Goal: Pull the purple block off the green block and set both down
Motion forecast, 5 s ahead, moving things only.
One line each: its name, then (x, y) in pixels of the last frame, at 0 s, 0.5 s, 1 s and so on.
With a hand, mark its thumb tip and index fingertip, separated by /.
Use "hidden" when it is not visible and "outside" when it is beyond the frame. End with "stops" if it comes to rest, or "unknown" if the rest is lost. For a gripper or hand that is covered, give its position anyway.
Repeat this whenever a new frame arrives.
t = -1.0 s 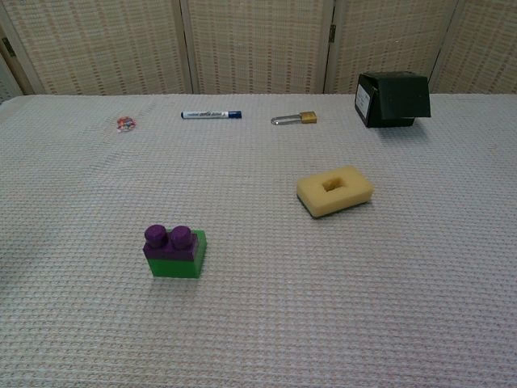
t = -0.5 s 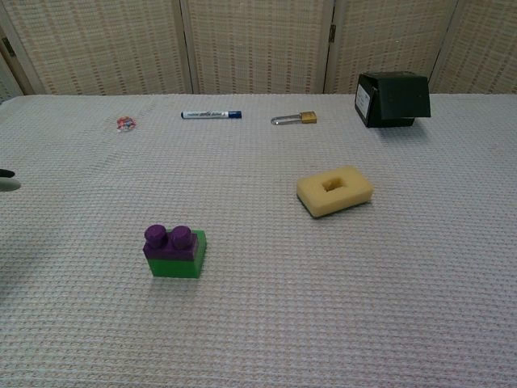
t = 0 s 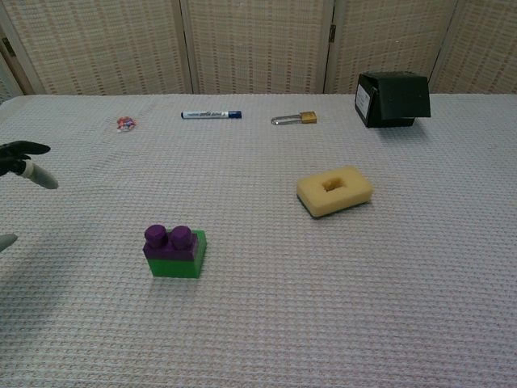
purple block: (170, 243) (170, 243) (170, 243) (170, 243) (172, 245) (176, 243) (187, 216) (200, 178) (211, 159) (221, 160) (236, 166)
green block: (177, 254) (177, 254) (177, 254) (177, 254) (178, 255) (184, 252) (202, 225) (221, 189) (231, 173) (240, 174) (252, 179)
left robot hand: (16, 237)/(57, 187) (95, 242)/(127, 196) (141, 269)/(167, 211) (149, 269)/(171, 229) (156, 264)/(173, 234) (164, 261)/(175, 232) (179, 239)/(184, 204) (195, 208)/(195, 164) (207, 189)/(206, 146) (216, 191)/(214, 148) (230, 196)/(229, 153)
right robot hand: outside outside outside outside outside outside outside (450, 188)/(396, 108) (331, 194)/(291, 124) (302, 184)/(274, 118) (283, 194)/(262, 131)

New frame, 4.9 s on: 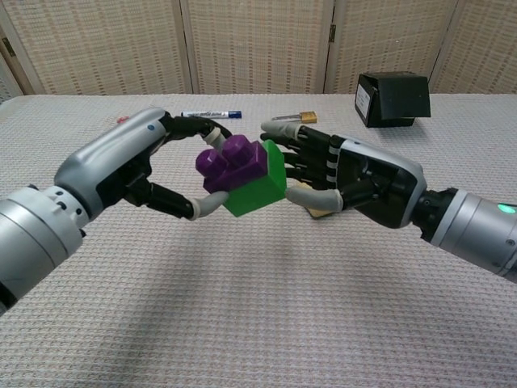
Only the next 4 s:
purple block: (233, 165) (244, 168) (242, 158) (231, 142) (189, 140) (150, 182) (145, 222) (161, 244) (165, 249)
green block: (250, 178) (257, 183) (249, 183) (268, 180) (314, 177) (409, 204) (457, 230) (405, 240) (381, 242)
left robot hand: (228, 195)/(226, 152) (236, 199)/(236, 157) (232, 191)/(230, 145) (223, 174)/(220, 130) (181, 169)/(180, 126) (142, 205)/(145, 170) (137, 242)/(142, 210) (144, 254)/(163, 194) (59, 233)/(100, 152)
right robot hand: (286, 192)/(262, 126) (274, 198)/(262, 144) (266, 197)/(259, 146) (286, 196)/(267, 150) (332, 193)/(307, 147) (431, 221)/(394, 174) (481, 247)/(438, 201) (508, 236)/(448, 176) outside

